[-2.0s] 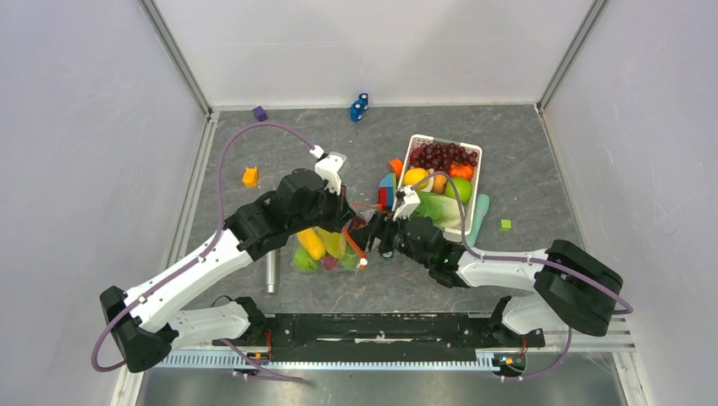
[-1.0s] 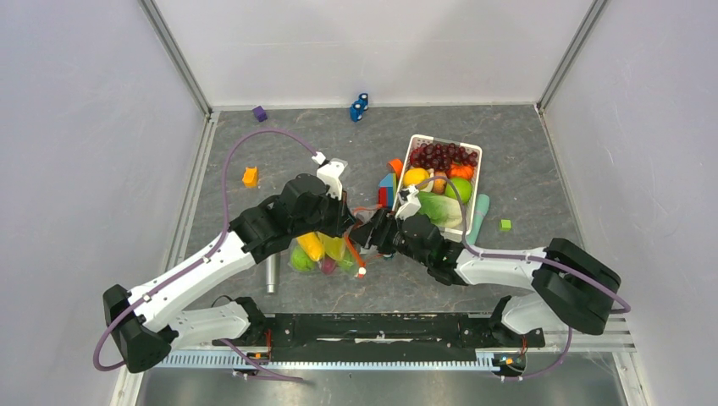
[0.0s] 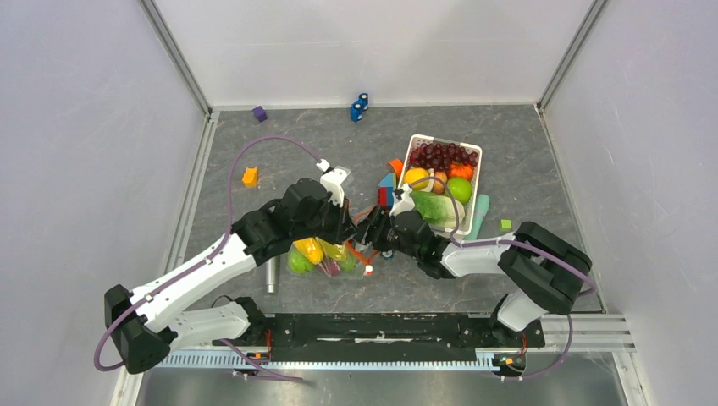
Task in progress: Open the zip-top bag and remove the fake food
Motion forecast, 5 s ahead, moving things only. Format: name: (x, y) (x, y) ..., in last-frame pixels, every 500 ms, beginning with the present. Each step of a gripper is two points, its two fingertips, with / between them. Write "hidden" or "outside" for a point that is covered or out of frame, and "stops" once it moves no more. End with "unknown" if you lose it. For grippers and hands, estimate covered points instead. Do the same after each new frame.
yellow toy corn: (307, 248) (307, 248) (306, 249) (302, 258) (301, 258) (297, 257) (296, 258) (302, 257) (307, 259) stops
bumpy round green toy fruit: (301, 260) (300, 260) (298, 260) (295, 269) (293, 269) (291, 270) (288, 270) (288, 266) stops
robot's left gripper: (357, 229)/(357, 229) (355, 232)/(355, 232) (357, 235)/(357, 235) (358, 240)/(358, 240) (332, 231)/(353, 239) (283, 222)/(312, 218) (269, 238)/(296, 229) (288, 235)/(292, 233) (299, 234)/(299, 234) stops
robot's right gripper: (347, 230)/(360, 234) (357, 228)/(369, 229) (345, 237)/(361, 240) (330, 230)/(348, 235) (340, 238)/(355, 240) (338, 247)/(347, 244) (335, 258)/(345, 251) (339, 263)/(350, 256) (334, 261)/(347, 251) (325, 254)/(340, 244) (330, 255)/(342, 246)

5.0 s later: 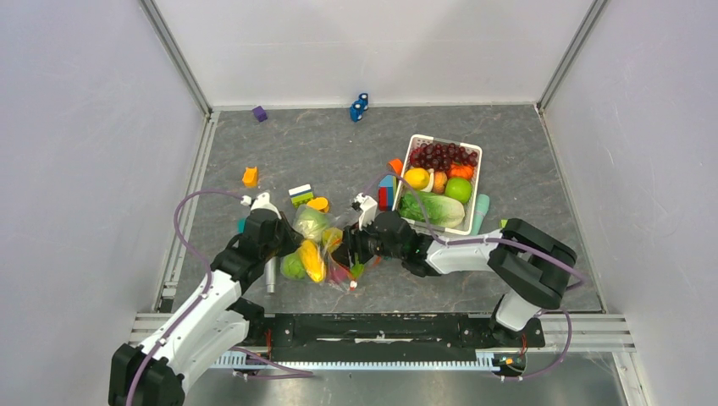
yellow toy starfruit: (333, 240) (350, 242) (362, 246) (368, 252) (367, 250) (368, 246) (378, 247) (411, 222) (444, 179) stops
robot's right gripper: (331, 255)/(342, 247) (346, 257)/(357, 249) (358, 262)/(370, 253) (365, 271)/(380, 259) (362, 262)/(379, 251) (365, 255)/(378, 248) (379, 251)/(386, 246) (410, 225)/(418, 222) (442, 179)/(452, 178) (443, 182)/(453, 181) (447, 173)/(476, 176)

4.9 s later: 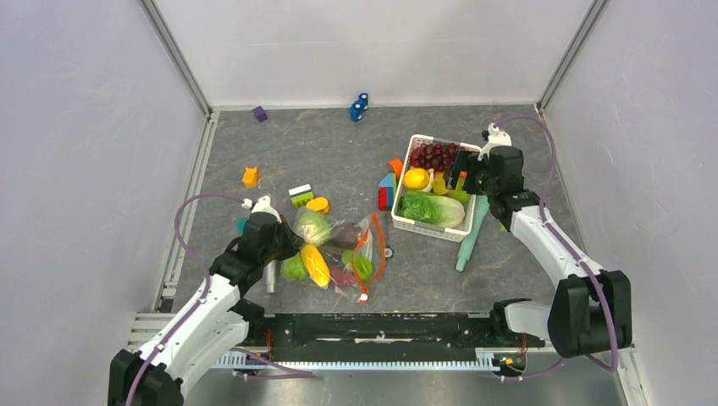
green toy starfruit: (358, 265) (358, 265) (357, 265) (357, 265) (356, 264) (356, 262) (371, 259) (399, 245) (425, 204) (440, 181) (458, 171)
robot's right gripper: (445, 175)/(473, 177) (428, 176)/(448, 170) (379, 251)/(386, 245) (362, 269)/(372, 261) (360, 265)/(370, 258) (362, 260)/(364, 260) (376, 256)/(377, 255) (401, 248)/(402, 248) (434, 201)/(436, 200) (445, 176)/(447, 176) (474, 162)/(475, 162)

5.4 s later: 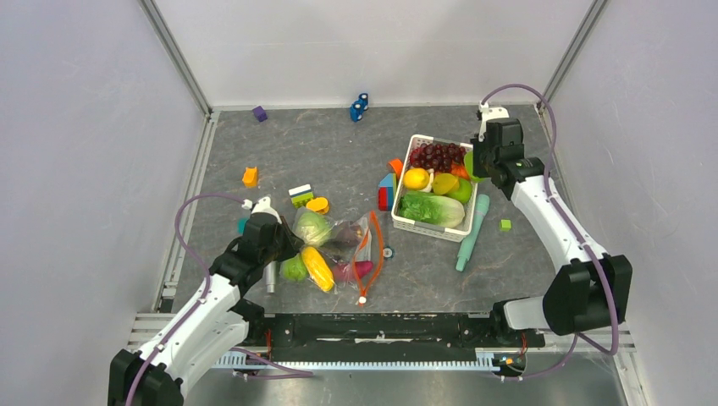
purple toy sweet potato: (355, 270) (355, 270) (355, 270) (355, 270) (355, 270) (355, 270) (353, 270) (352, 269) (351, 267) (353, 267) (370, 272)
bumpy round green toy fruit: (294, 268) (294, 268) (294, 268) (294, 268) (294, 268) (294, 268) (295, 261) (296, 256) (296, 256) (296, 256) (292, 251)
robot's left gripper: (301, 241)/(301, 241) (301, 241)/(301, 241) (301, 241)/(301, 241) (301, 242)/(301, 242) (301, 242)/(301, 242) (301, 242)/(301, 242) (305, 235)/(305, 235) (308, 230)/(308, 230) stops
robot's right gripper: (480, 164)/(481, 164) (473, 171)/(475, 171) (471, 169)/(475, 169) (465, 173)/(485, 171) (461, 161)/(480, 159) (392, 228)/(403, 220) (370, 280)/(375, 262) (362, 276)/(367, 253) (355, 280)/(359, 258) (356, 279)/(359, 264) (369, 280)/(374, 266)

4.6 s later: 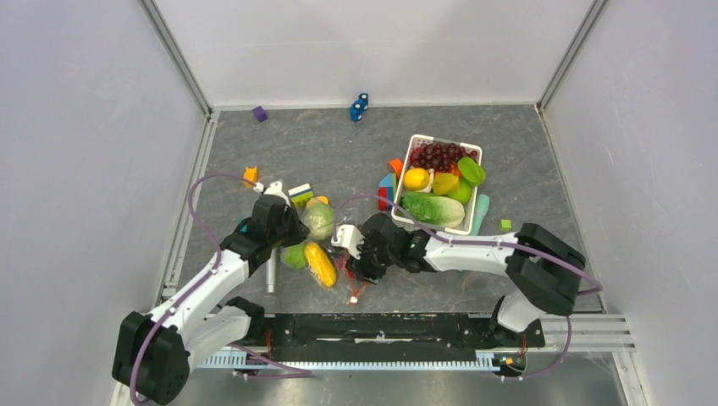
purple toy sweet potato: (355, 267) (376, 274) (400, 249) (415, 193) (428, 180) (433, 186) stops
bumpy round green toy fruit: (296, 256) (290, 249) (285, 251) stops
robot's left gripper: (308, 229)/(308, 229) (304, 222)/(304, 222) (296, 225)/(296, 225) stops
robot's right gripper: (357, 277)/(360, 263) (379, 286)/(385, 272) (403, 269)/(412, 257) (413, 187)/(427, 179) (429, 191)/(442, 183) (429, 198)/(442, 190) (430, 200)/(446, 190) (429, 199)/(449, 186) (436, 189)/(447, 183) (440, 188)/(452, 181) (443, 184)/(452, 180)

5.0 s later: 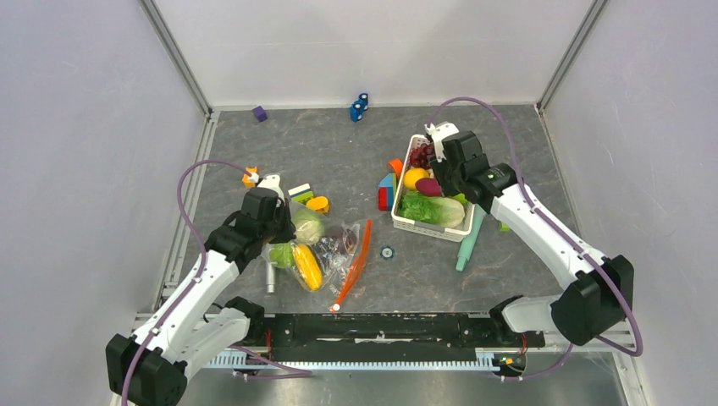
robot's right gripper: (443, 183)/(452, 179) (442, 189)/(455, 185) (433, 188)/(445, 184) (430, 189)/(446, 183) (410, 176)/(428, 166) (407, 189)/(422, 175) (410, 193)/(424, 181) (412, 195)/(423, 185) (410, 194)/(425, 181) (409, 183)/(428, 167) (391, 233)/(396, 228)

